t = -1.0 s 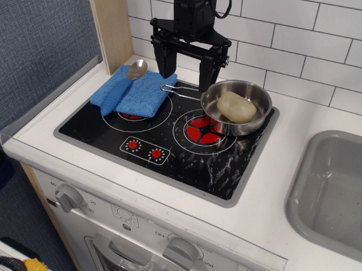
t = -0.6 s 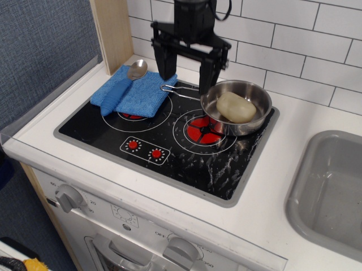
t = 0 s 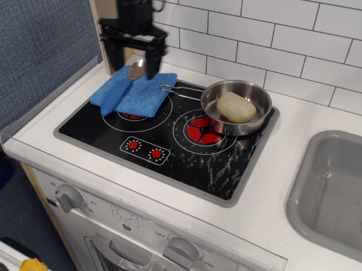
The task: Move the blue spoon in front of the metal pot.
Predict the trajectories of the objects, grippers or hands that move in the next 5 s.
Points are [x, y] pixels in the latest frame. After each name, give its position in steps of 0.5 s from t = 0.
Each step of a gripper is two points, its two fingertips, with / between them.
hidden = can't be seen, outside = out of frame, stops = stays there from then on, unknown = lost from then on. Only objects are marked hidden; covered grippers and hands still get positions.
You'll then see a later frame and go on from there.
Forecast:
blue-handled spoon: [123, 88] [123, 88] [123, 88] [121, 85] [115, 68] [123, 87] [157, 130] [177, 152] [193, 173] stops
black robot gripper: [117, 69]/[151, 78] [102, 82]/[134, 90] [103, 86]/[132, 94] [112, 85]/[128, 91] [107, 69]/[123, 75] [115, 86]/[133, 92] [149, 132]/[166, 139] [166, 153]/[184, 162] [179, 172]/[200, 182] [166, 158]/[206, 175] [156, 142]/[197, 160]

